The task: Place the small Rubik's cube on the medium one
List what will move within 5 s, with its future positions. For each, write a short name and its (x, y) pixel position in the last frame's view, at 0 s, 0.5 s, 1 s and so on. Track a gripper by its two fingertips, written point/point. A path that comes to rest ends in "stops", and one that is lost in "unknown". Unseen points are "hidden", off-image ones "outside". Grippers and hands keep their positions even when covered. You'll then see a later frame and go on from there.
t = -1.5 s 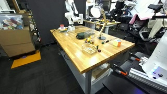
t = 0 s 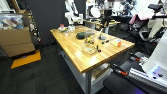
gripper: (107, 26)/(103, 28) (101, 30)/(98, 32) (96, 36)/(93, 38) (95, 36)/(92, 38) (91, 42)/(87, 44) (92, 43)/(87, 45) (92, 44)/(87, 45) (92, 45)/(87, 47) (92, 46)/(87, 48) (90, 46)/(87, 47) (88, 46)/(87, 46)

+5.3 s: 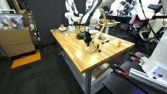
gripper: (88, 46)/(88, 46) (90, 46)/(87, 46) (92, 46)/(87, 47) (92, 45)/(87, 46) (92, 45)/(87, 46) (92, 45)/(87, 46) (90, 45)/(86, 46) (92, 44)/(87, 46) (91, 46)/(89, 46) stops

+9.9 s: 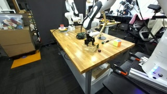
small Rubik's cube: (90, 48) (90, 48) (90, 48) (90, 48) (90, 48) (90, 48) (90, 47) (89, 46) (88, 43) (94, 38) (95, 39)
gripper: (93, 45)/(88, 47) (93, 45)/(88, 47) (93, 45)/(88, 47) (92, 47)/(88, 48) (92, 47)/(88, 48) (91, 47)/(89, 48) (91, 47)/(90, 48) (88, 46)/(87, 47) (89, 42)/(87, 43) (94, 37)/(92, 38) (99, 39)/(97, 40)

